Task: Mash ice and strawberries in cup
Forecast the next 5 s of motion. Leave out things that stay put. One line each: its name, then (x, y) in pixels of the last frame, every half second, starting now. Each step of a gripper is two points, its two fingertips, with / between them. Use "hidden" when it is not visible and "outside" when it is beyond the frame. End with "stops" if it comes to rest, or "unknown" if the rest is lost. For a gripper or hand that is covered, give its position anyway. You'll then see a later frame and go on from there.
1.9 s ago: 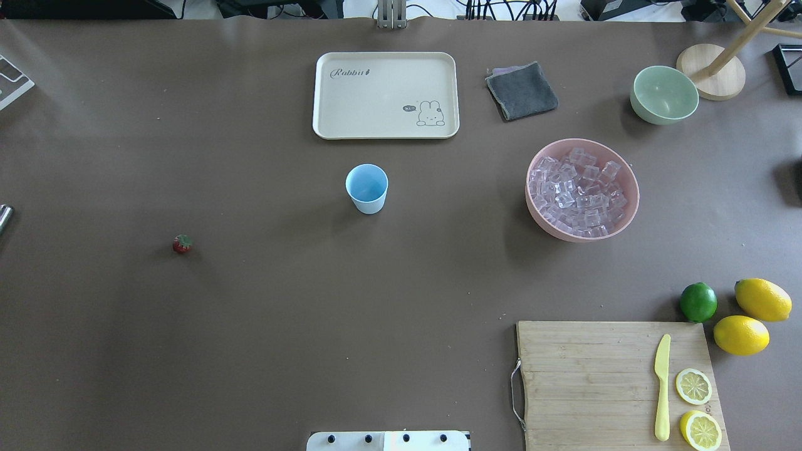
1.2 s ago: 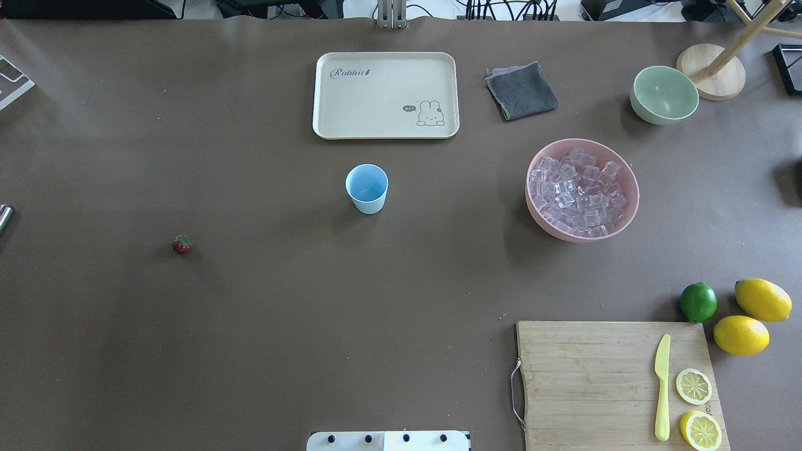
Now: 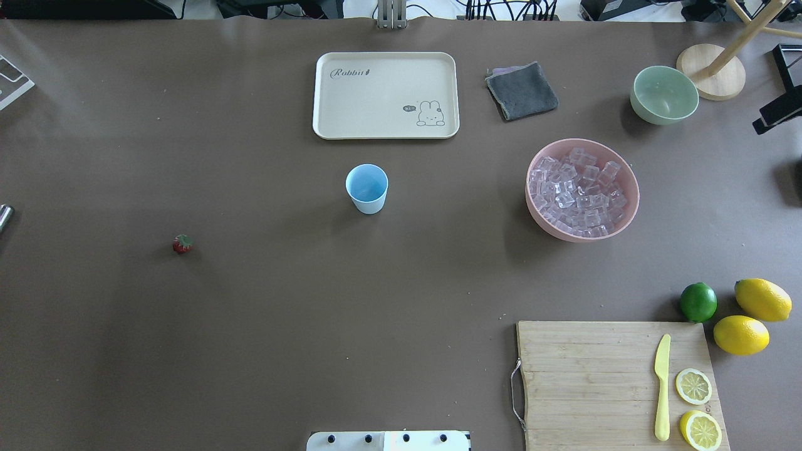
clear ice cube: (555, 189) (555, 189) (555, 189) (555, 189) (555, 189) (555, 189) (555, 189) (555, 189) (552, 184) (543, 172) (534, 159)
robot's right gripper: (761, 128)/outside (653, 151)/(698, 134) (590, 170)/(634, 158) (574, 180)/(615, 172) (559, 179)/(591, 172) (555, 180)/(586, 173) (547, 179)/(577, 173) (544, 190)/(571, 184) (551, 193)/(575, 188) (555, 193)/(569, 190) (540, 169)/(553, 167)

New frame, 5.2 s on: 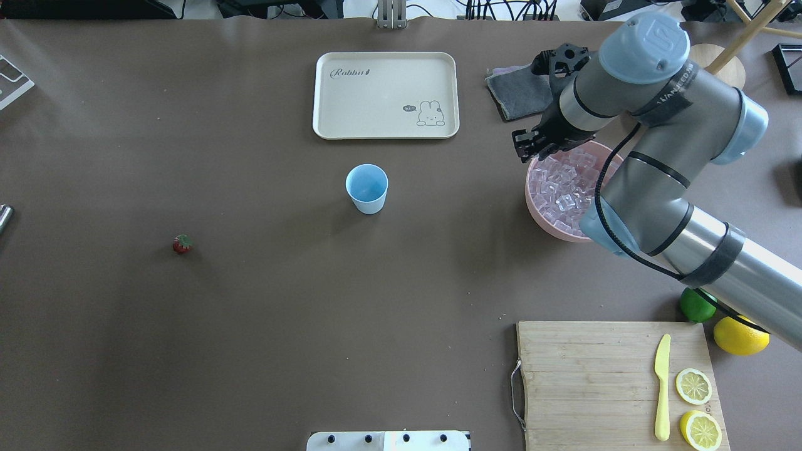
clear ice cube: (531, 155) hidden hidden hidden hidden (368, 194) stops
robot's right gripper: (521, 156)/(534, 155) (428, 153)/(442, 153) (368, 174)/(382, 175) (361, 179)/(381, 180) (385, 185)/(433, 188) (478, 183)/(526, 180) (530, 179)/(578, 171) (538, 190)/(583, 180) (544, 191)/(579, 181) (550, 196)/(584, 184) (556, 198)/(579, 190)

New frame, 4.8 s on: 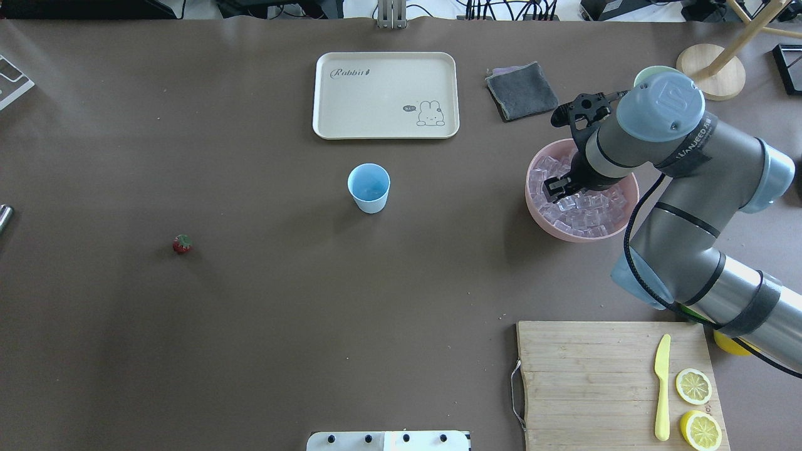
robot's right gripper: (552, 197)/(582, 187) (557, 199)/(580, 191) (559, 197)/(574, 193) (565, 191)/(566, 191) (567, 189)/(571, 188) (564, 189)/(590, 182) (571, 192)/(593, 185) (572, 197)/(593, 188) (576, 200)/(593, 192) (578, 201)/(592, 195) (575, 192)/(587, 187)

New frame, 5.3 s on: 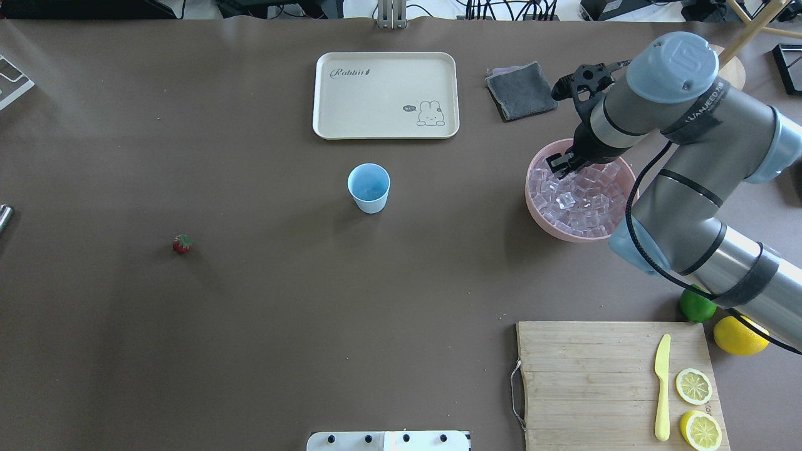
clear ice cube: (563, 173) (470, 177) (386, 181) (374, 189) stops
robot's right gripper: (559, 175)/(571, 170) (465, 167)/(479, 165) (379, 179)/(394, 178) (369, 187)/(383, 187) (369, 184)/(383, 184) (370, 175)/(384, 175) (364, 172)/(386, 174) (365, 167)/(412, 171) (462, 156)/(509, 154) (536, 163)/(580, 154) (554, 175)/(593, 166)

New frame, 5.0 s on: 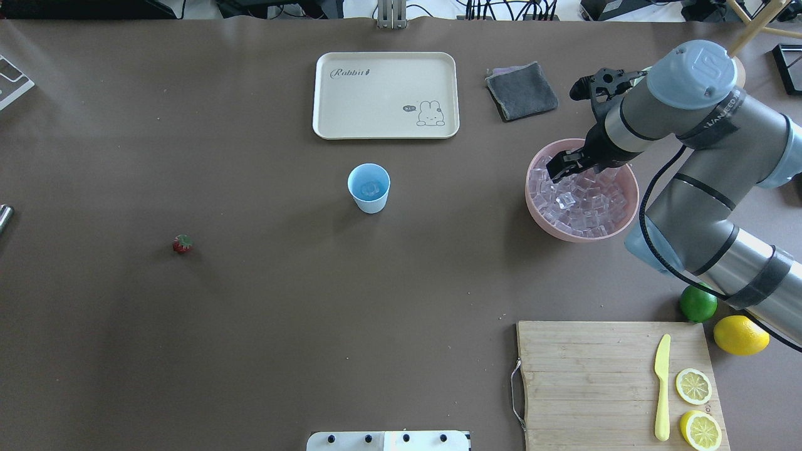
clear ice cube: (564, 200) (564, 200) (564, 200) (564, 200) (556, 185) (498, 178) (413, 175) (369, 178) (368, 187) stops
robot's right gripper: (554, 176)/(593, 167) (556, 192)/(585, 185) (553, 203)/(578, 195) (555, 202)/(572, 197) (556, 192)/(568, 189) (510, 156)/(523, 153) (404, 166)/(418, 165) (358, 174)/(371, 175) (356, 174)/(376, 175) (387, 156)/(435, 156) (556, 99)/(605, 94)

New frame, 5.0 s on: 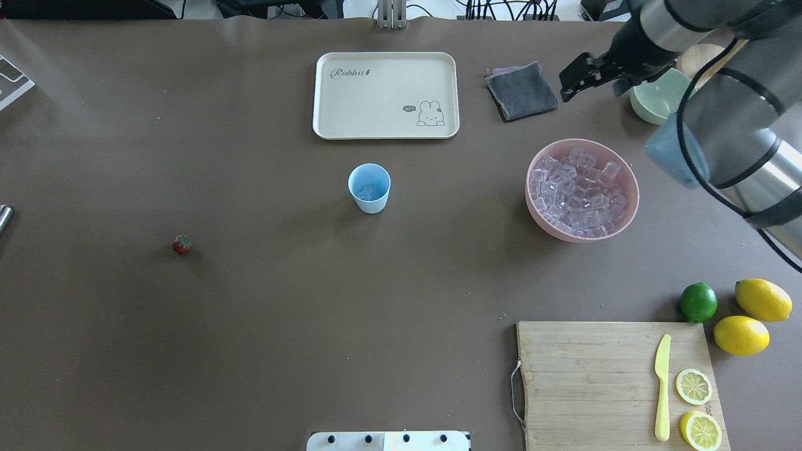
robot's left gripper: outside outside/(37, 98) (27, 102)/(75, 102) (73, 131)/(118, 130) (134, 161)/(179, 162) (149, 214)/(192, 216) (151, 241)/(193, 245) (169, 248)/(196, 251) (184, 246)/(200, 249) (234, 216)/(249, 218) (311, 177)/(329, 176)
robot's right gripper: (564, 96)/(613, 90) (756, 43)/outside outside outside outside outside stops

